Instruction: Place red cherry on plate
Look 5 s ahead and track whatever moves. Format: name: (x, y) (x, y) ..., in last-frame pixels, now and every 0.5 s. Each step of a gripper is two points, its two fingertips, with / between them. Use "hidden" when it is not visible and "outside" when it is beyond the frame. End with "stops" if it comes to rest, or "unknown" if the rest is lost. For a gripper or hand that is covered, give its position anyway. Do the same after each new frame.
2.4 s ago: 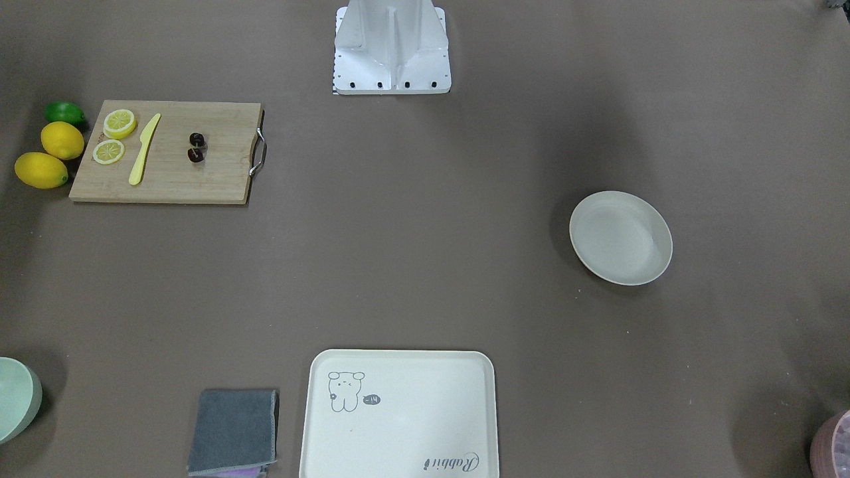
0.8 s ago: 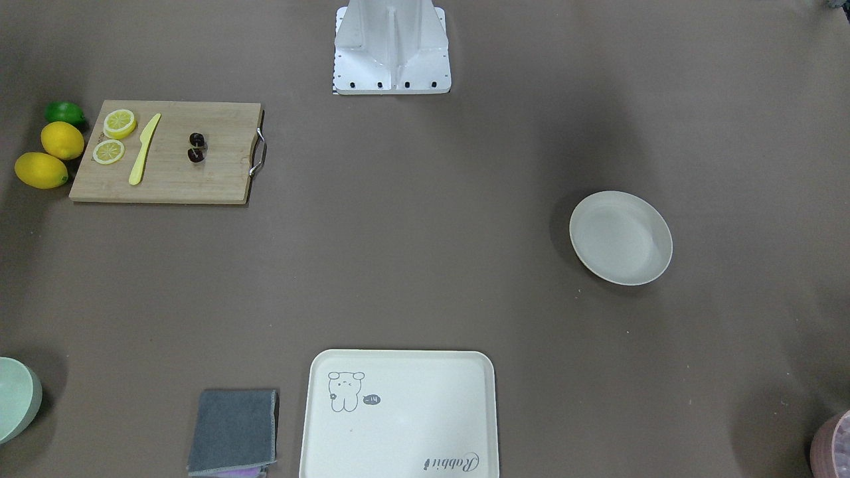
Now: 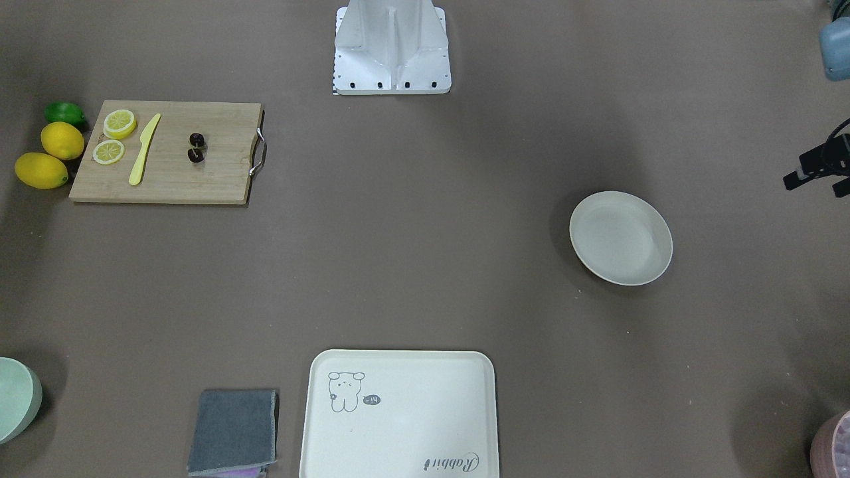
round cream plate: (620, 238) (620, 238) (620, 238) (619, 238) (618, 238) (620, 240) (642, 224) (566, 211) (473, 199) (405, 192) (383, 195)
robot's left gripper: (830, 193)/(785, 186) (742, 238)/(702, 232) (680, 248)/(643, 243) (668, 246)/(638, 241) (658, 243)/(645, 241) (666, 242)/(664, 241) (699, 225)/(697, 225) (636, 202)/(634, 201) (506, 192)/(504, 192) (445, 184)/(443, 184) (425, 188)/(421, 188)

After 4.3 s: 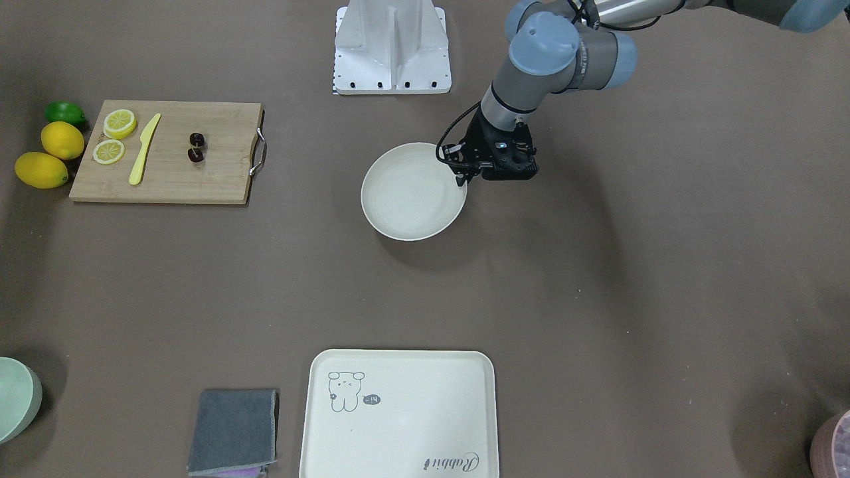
round cream plate: (413, 191) (391, 194) (376, 197) stops
robot's left gripper: (462, 185)/(460, 185) (426, 186)/(424, 186) (439, 194)/(417, 194) (527, 221)/(484, 220) (709, 244)/(660, 239) outside/(821, 219) outside outside stops
robot's right gripper: outside outside outside outside outside outside outside outside outside outside (19, 158)/outside

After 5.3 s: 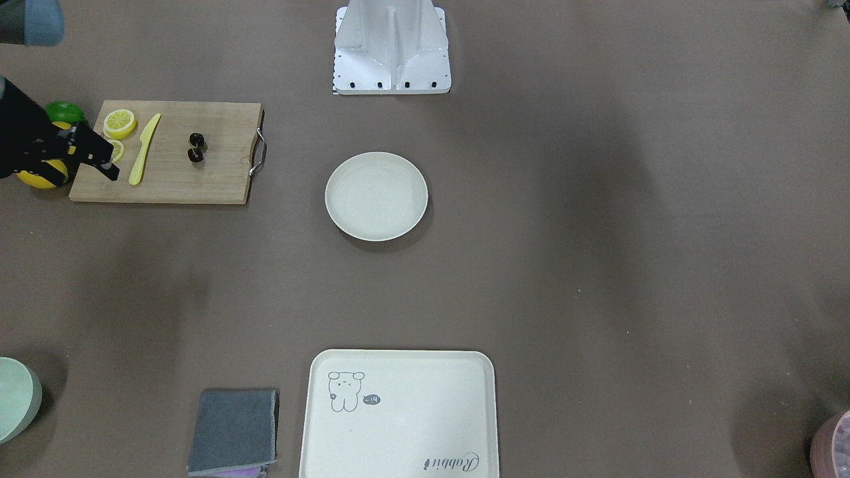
pair of dark red cherries: (197, 147) (197, 147) (197, 147) (196, 149) (196, 152) (195, 154) (213, 160) (241, 166) (304, 162) (356, 160) (364, 171)
robot's right gripper: (112, 177)/(60, 182) (191, 177)/(144, 178) (213, 163)/(167, 165) (214, 156)/(169, 158) (217, 154)/(182, 155) (204, 160)/(192, 160) (202, 169)/(190, 169) (242, 177)/(229, 176) (321, 165)/(309, 165) (369, 171)/(358, 171) (380, 184)/(362, 184)

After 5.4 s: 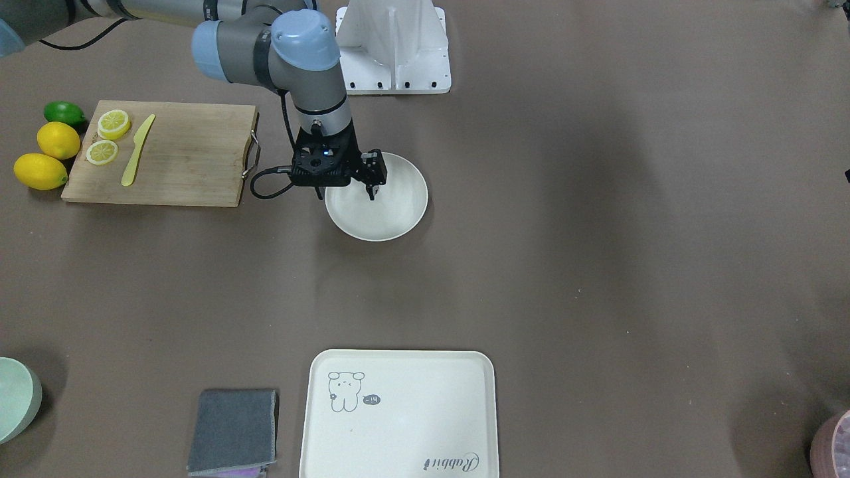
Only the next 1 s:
robot's right gripper: (369, 200)/(326, 199) (243, 212)/(185, 212) (18, 213)/outside

